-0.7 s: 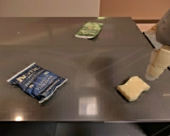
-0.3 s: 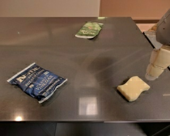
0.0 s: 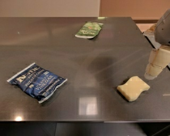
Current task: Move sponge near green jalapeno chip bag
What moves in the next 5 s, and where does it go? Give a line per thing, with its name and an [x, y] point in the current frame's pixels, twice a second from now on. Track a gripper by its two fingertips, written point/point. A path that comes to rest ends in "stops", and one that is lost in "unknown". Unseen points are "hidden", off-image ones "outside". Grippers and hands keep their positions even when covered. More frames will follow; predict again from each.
yellow sponge: [133, 88] [133, 88] [133, 88] [133, 88] [133, 88] [132, 89] [131, 83] [129, 73] [120, 61] [112, 50] [106, 42]
robot gripper: [144, 34]/[148, 78] [140, 43]/[149, 85] [136, 53]/[151, 95] [132, 62]/[152, 103] [129, 70]/[149, 106] [129, 79]/[138, 96] [129, 77]/[134, 87] [126, 69]/[128, 75] [118, 57]/[119, 63] [111, 46]/[110, 51] [106, 37]/[105, 43]

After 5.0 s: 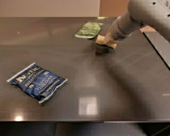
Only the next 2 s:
yellow sponge: [106, 42] [103, 37] [102, 35] [102, 35] [101, 39]
robot gripper: [106, 37]/[105, 43] [103, 33]/[101, 39] [101, 31]/[100, 36] [101, 26]/[100, 38] [101, 16]/[101, 47]

